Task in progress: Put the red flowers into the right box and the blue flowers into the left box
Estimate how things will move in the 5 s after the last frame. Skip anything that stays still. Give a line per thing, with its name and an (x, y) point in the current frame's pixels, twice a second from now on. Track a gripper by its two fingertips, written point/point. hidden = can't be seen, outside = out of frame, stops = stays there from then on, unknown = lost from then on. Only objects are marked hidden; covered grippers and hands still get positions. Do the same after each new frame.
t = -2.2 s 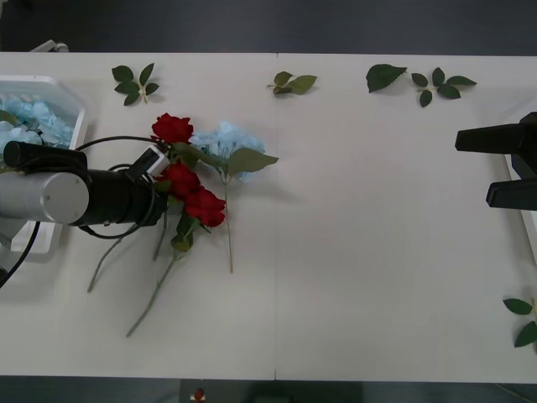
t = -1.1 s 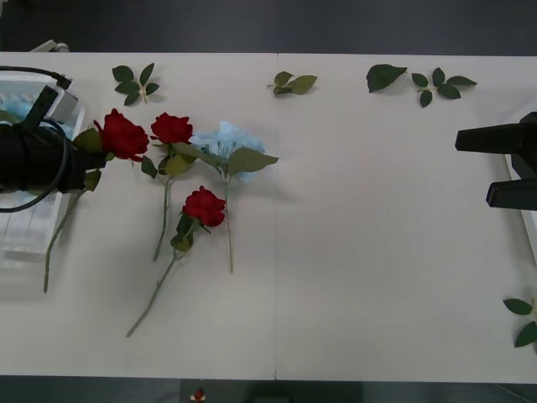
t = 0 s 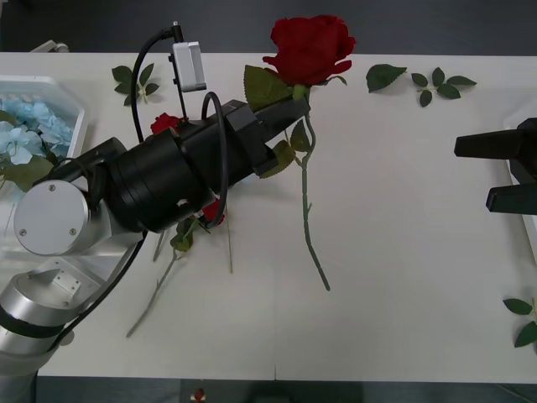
red rose: (303, 122) (336, 113) (353, 112) (356, 113) (356, 113) (356, 113) (370, 114) (433, 119) (495, 124) hidden hidden
robot's left gripper: (304, 98)/(304, 98) (339, 87)/(339, 87) (360, 87)/(359, 87) (359, 87)/(359, 87) (359, 87)/(359, 87) (359, 87)/(359, 87) (347, 100)/(325, 103) (218, 151)/(212, 147) (144, 159)/(131, 153) (165, 134)/(139, 129) (171, 152)/(142, 145)
robot's right gripper: (490, 193)/(459, 147) (451, 203)/(424, 163) (394, 206)/(375, 174) (357, 197)/(351, 169) (338, 202)/(334, 178) (336, 190)/(336, 188) (336, 188)/(336, 188) (396, 166)/(396, 166) (494, 169)/(494, 169) outside outside

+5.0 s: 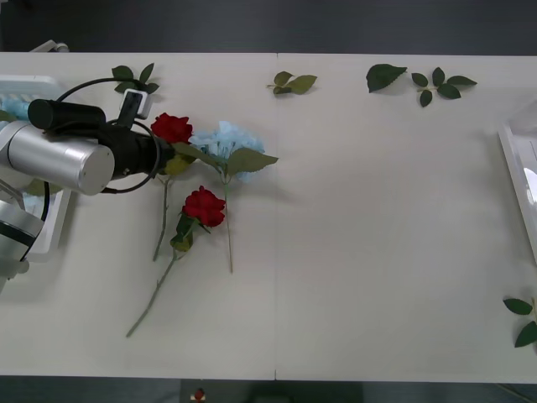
red rose: (169, 170) (169, 170) (169, 170) (168, 169) (157, 160) (140, 147) (170, 142) (211, 139) (250, 134) (279, 118) (309, 102)
blue hydrangea: (227, 174) (227, 174) (227, 174) (228, 174) (237, 175) (250, 176) stops
robot's left gripper: (171, 152)/(142, 145) (176, 164)/(147, 156) (183, 173)/(146, 161) (177, 163)/(167, 160) (183, 165)/(182, 165) (136, 150)/(135, 150) (188, 109)/(188, 109) (211, 135)/(211, 135) (274, 142)/(274, 142) (320, 124)/(320, 124) (341, 92)/(341, 92)
robot's right gripper: outside outside outside outside (523, 170)/outside (487, 171)/(496, 173) (451, 175)/(442, 154) (412, 203)/(394, 170) (399, 224)/(378, 187) (377, 225)/(360, 190) (350, 212)/(342, 180)

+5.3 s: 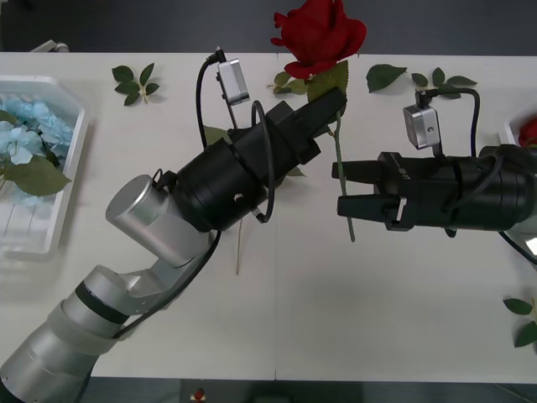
red rose: (326, 92) (324, 92) (323, 92) (326, 92) (342, 93) (421, 95) (500, 98) hidden hidden hidden hidden
robot's left gripper: (341, 92)/(341, 92) (339, 91)/(339, 91) (339, 90)/(338, 91) (343, 87)/(334, 93) (280, 139)/(277, 136) (191, 200)/(186, 187) (154, 182)/(150, 169) (165, 186)/(149, 176) (187, 240)/(168, 224) (192, 248)/(173, 232) (188, 241)/(185, 239)
robot's right gripper: (336, 201)/(331, 170) (321, 198)/(317, 170) (318, 185)/(317, 176) (317, 181)/(317, 180) (326, 172)/(326, 171) (416, 170)/(417, 170) (535, 180)/(535, 180) outside outside outside outside

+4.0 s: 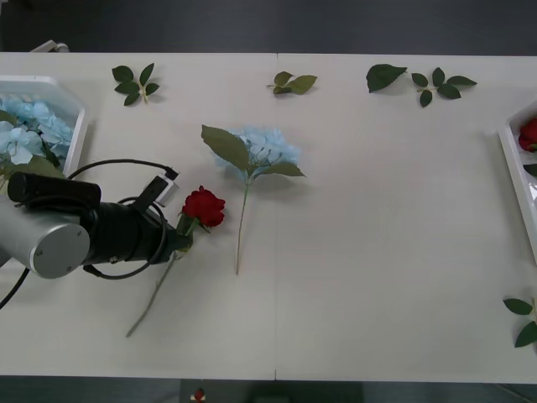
red rose: (184, 244) (186, 240) (189, 235) (189, 222) (198, 171) (226, 130) (276, 107) (295, 98) (306, 97) (310, 98) (312, 96)
robot's left gripper: (187, 240)/(168, 224) (192, 248)/(173, 232) (188, 241)/(185, 239) (194, 224)/(193, 223) (205, 169)/(204, 169) (231, 127)/(231, 127) (284, 109)/(284, 109) (313, 91)/(313, 91) (324, 96)/(324, 96) stops
robot's right gripper: outside outside outside outside (451, 156)/(463, 153) (387, 175)/(385, 155) (366, 199)/(353, 172) (337, 208)/(329, 178) (316, 209)/(311, 179) (306, 201)/(305, 173) (303, 190)/(303, 187)

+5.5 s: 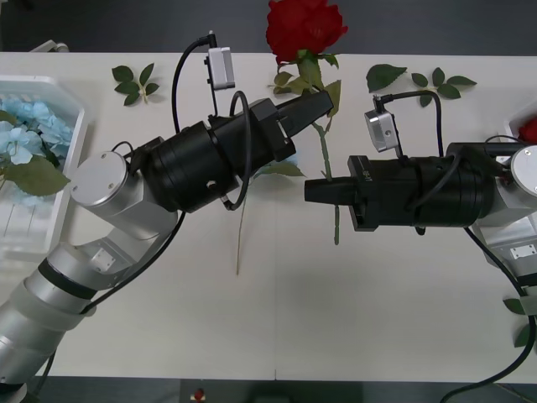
red rose: (314, 94) (349, 86) (478, 86) hidden hidden hidden hidden hidden hidden hidden hidden
blue hydrangea: (253, 176) (253, 176) (253, 176) (253, 176) (253, 176) (253, 176) (253, 176) (253, 175) (216, 141) (34, 69) hidden
robot's left gripper: (328, 96)/(315, 98) (264, 158)/(252, 146) (217, 194)/(196, 173) (239, 178)/(211, 161) (245, 183)/(213, 163) (262, 191)/(226, 173) (268, 200)/(232, 183) (250, 190)/(245, 187) (220, 166)/(219, 166) (23, 88)/(23, 88) outside
robot's right gripper: (303, 189)/(303, 188) (337, 173)/(337, 173) (471, 156)/(471, 156) outside outside outside outside outside (534, 179)/outside (467, 207)/(488, 189) (449, 226)/(451, 169)

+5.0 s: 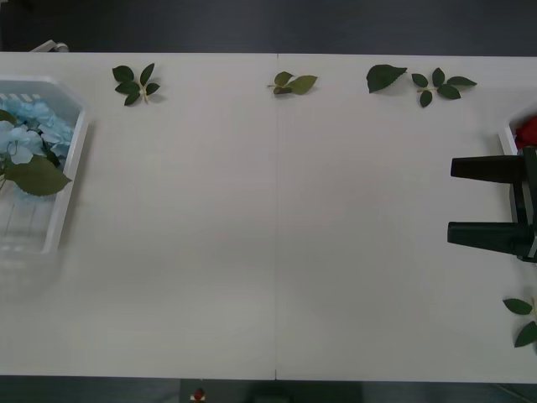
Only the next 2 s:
robot's left gripper: outside outside outside (40, 127)/(25, 120) (181, 215)/(175, 185)
robot's right gripper: (449, 226)/(451, 169) (432, 262)/(425, 193) (440, 247)/(423, 187) (449, 242)/(427, 185) (450, 244)/(427, 187)

